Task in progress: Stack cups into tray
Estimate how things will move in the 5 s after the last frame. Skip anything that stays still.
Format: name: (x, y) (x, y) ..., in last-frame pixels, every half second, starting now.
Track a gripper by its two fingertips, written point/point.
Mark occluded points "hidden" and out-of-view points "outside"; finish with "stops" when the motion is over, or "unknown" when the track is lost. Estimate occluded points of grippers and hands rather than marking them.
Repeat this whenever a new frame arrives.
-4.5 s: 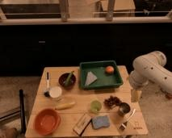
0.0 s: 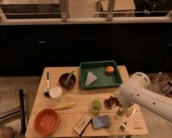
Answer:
robot's right gripper: (127, 112)/(114, 93) (130, 112)/(116, 94) (134, 112)/(116, 97) (134, 111)/(114, 103) (133, 111)/(113, 107) (132, 110)/(112, 109) (132, 111)/(113, 109) (132, 112)/(112, 110) (130, 113)/(111, 111) (129, 113)/(110, 112) (129, 113)/(110, 112)

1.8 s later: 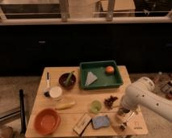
robot's right gripper: (134, 111)/(114, 105) (133, 110)/(113, 109) (132, 110)/(112, 109) (132, 112)/(112, 110) (129, 112)/(110, 111) (129, 113)/(110, 112) (129, 113)/(110, 112) (128, 113)/(109, 113) (128, 113)/(109, 113) (130, 111)/(110, 111) (133, 111)/(113, 110)

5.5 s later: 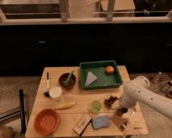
metal cup: (122, 110) (122, 110) (122, 110) (122, 109) (119, 106) (115, 102) (107, 99) (101, 98) (97, 99) (96, 101) (96, 103)
robot's right gripper: (132, 109)/(113, 109) (131, 108)/(112, 108) (127, 108)/(112, 108) (121, 108)/(118, 108) (120, 106)/(119, 106) (115, 100)/(114, 100) (106, 97)/(105, 97) (100, 96)/(99, 96) (96, 97)/(95, 97) (95, 99)/(94, 100) (98, 102)/(91, 102)

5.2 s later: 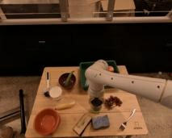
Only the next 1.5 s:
robot's right gripper: (101, 102)/(89, 102) (105, 102)/(86, 102) (106, 104)/(87, 103) (106, 104)/(87, 103)

